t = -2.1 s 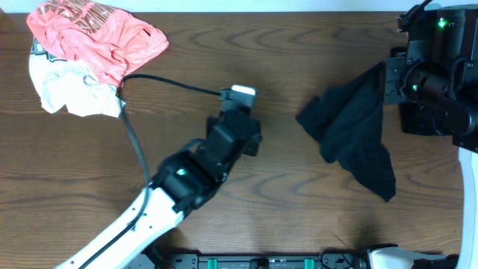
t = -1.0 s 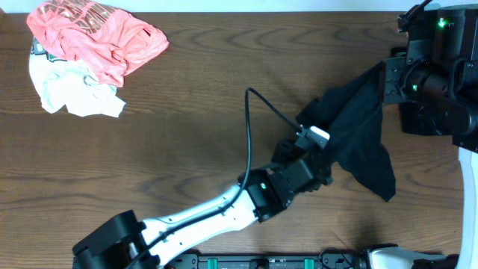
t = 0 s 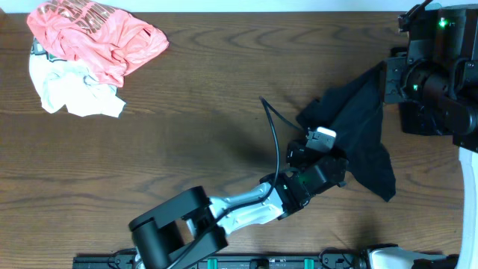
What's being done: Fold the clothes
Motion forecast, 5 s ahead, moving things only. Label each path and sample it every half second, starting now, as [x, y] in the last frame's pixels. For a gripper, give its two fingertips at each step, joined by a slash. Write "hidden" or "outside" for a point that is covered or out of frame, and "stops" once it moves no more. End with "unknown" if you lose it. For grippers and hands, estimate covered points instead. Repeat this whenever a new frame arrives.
black t-shirt: [354, 128] [354, 128] [352, 126] [345, 121] [344, 122] [321, 120] [308, 121] [301, 129] [290, 141] [288, 131] [287, 120]
robot's left gripper: [308, 140]/[343, 152] [320, 143]/[353, 162] [304, 129]/[335, 145] [308, 128]/[309, 129] [289, 119]/[290, 119] [259, 98]/[260, 98] [205, 92]/[206, 92] [177, 98]/[178, 98] [180, 101]/[181, 101] [213, 81]/[214, 81] [214, 53]/[215, 53]
robot's right gripper: [388, 66]/[388, 66] [388, 66]/[388, 66] [388, 67]/[388, 67] [388, 67]/[388, 67] [388, 67]/[388, 67] [388, 69]/[388, 69] [401, 78]/[401, 78] [415, 97]/[415, 97] [412, 106]/[412, 106] [376, 69]/[376, 69] [352, 42]/[352, 42]

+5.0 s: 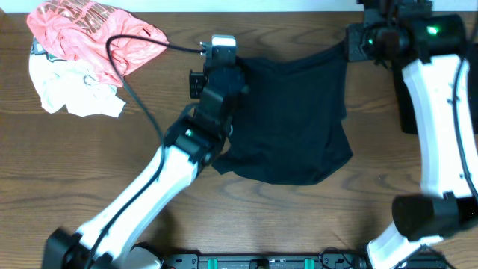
black t-shirt: [287, 120] [282, 112] [281, 117] [281, 117] [281, 117] [281, 117] [281, 117] [281, 117] [281, 117] [290, 111] [300, 104]
robot's left gripper: [214, 53]/[215, 53] [204, 47]/[205, 47] [190, 59]/[223, 59] [182, 73]/[216, 76] [182, 116]/[218, 121] [188, 140]/[223, 146] [169, 123]/[203, 124] [142, 121]/[176, 115] [142, 121]/[176, 114] [142, 121]/[176, 114] [145, 117]/[179, 113]
robot's right gripper: [352, 42]/[352, 42] [340, 35]/[340, 35] [316, 43]/[348, 41] [327, 53]/[361, 52] [329, 89]/[363, 91] [318, 102]/[348, 102] [288, 117]/[304, 116] [298, 142]/[298, 142] [301, 140]/[301, 140] [316, 130]/[316, 130] [345, 103]/[345, 103]

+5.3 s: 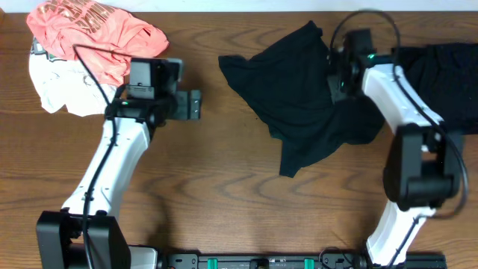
black t-shirt: [307, 99] [307, 99] [307, 99] [307, 99] [307, 99] [300, 104] [273, 117] [263, 121] [259, 122] [255, 124] [255, 124]
robot's left gripper: [166, 94]/[200, 99] [205, 71]/[228, 79] [232, 71]/[249, 78] [228, 77]/[247, 84] [225, 86]/[243, 94] [211, 97]/[230, 107] [183, 128]/[204, 135] [173, 162]/[198, 171] [180, 149]/[207, 155] [170, 112]/[208, 116] [159, 110]/[199, 113]
robot's right gripper: [335, 89]/[345, 87] [326, 73]/[338, 70] [325, 82]/[337, 78] [323, 84]/[336, 80] [321, 87]/[334, 83] [320, 89]/[333, 85] [319, 96]/[335, 93] [320, 116]/[341, 118] [318, 115]/[326, 115] [324, 127]/[324, 127] [326, 130]/[326, 130]

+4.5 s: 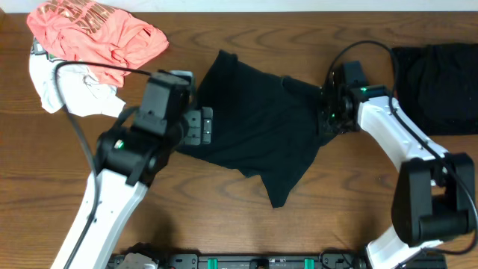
black t-shirt: [255, 124] [255, 124] [255, 124] [257, 121] [261, 117] [273, 112] stops
robot's left gripper: [170, 112]/[208, 116] [159, 110]/[199, 113] [154, 109]/[195, 112] [153, 109]/[196, 112] [153, 109]/[196, 112] [157, 110]/[199, 113] [162, 112]/[203, 115] [188, 80]/[223, 89] [205, 78]/[234, 94] [211, 85]/[234, 99] [214, 86]/[232, 97]
robot's right gripper: [324, 127]/[324, 127] [326, 130]/[326, 130] [327, 130]/[327, 130] [327, 134]/[327, 134] [339, 107]/[339, 107] [351, 93]/[351, 93] [323, 83]/[355, 84] [319, 89]/[352, 91] [319, 92]/[352, 95] stops

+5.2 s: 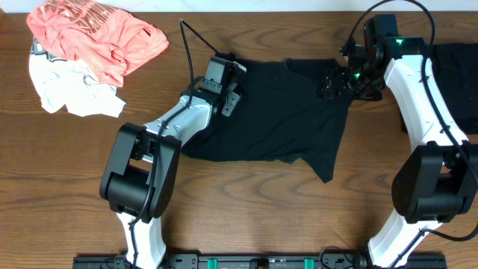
black t-shirt: [273, 112] [273, 112] [271, 112] [268, 111] [262, 110] [251, 109] stops
robot's left gripper: [215, 87]/[231, 97] [217, 90]/[229, 97] [217, 96]/[227, 102] [217, 94]/[217, 95] [162, 92]/[177, 91] [157, 103]/[188, 98] [134, 103]/[173, 99] [120, 150]/[163, 142] [134, 156]/[173, 149] [151, 155]/[185, 150] [157, 150]/[189, 150]
robot's right gripper: [319, 93]/[352, 96] [319, 93]/[352, 96] [319, 93]/[352, 96] [319, 93]/[352, 96] [319, 93]/[352, 96] [319, 98]/[351, 101] [304, 120]/[335, 118] [311, 129]/[352, 125] [297, 149]/[329, 149] [293, 151]/[322, 152] [288, 157]/[315, 156]

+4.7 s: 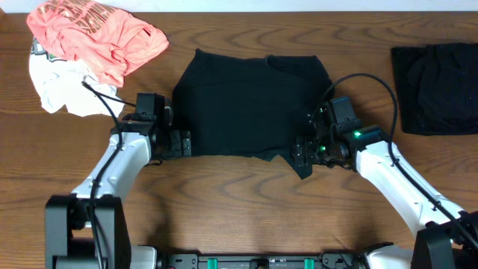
black t-shirt: [250, 109] [250, 109] [250, 109] [250, 109] [250, 109] [252, 112] [254, 114] [256, 124] [258, 122] [260, 119] [261, 118]
robot's left gripper: [154, 151]/[187, 148] [157, 148]/[189, 148] [163, 148]/[182, 149] [167, 149]/[178, 149] [167, 149]/[179, 149] [170, 149]/[176, 149] [170, 154]/[171, 154] [165, 148]/[166, 148] [176, 145]/[177, 145] [183, 139]/[184, 139] [185, 132]/[185, 132]
robot's right gripper: [292, 154]/[320, 155] [289, 162]/[316, 161] [290, 165]/[315, 164] [291, 166]/[314, 166] [291, 164]/[311, 163] [302, 166]/[302, 166] [322, 158]/[322, 158] [331, 168]/[331, 168] [328, 159]/[328, 159] [333, 155]/[333, 155] [337, 139]/[337, 139]

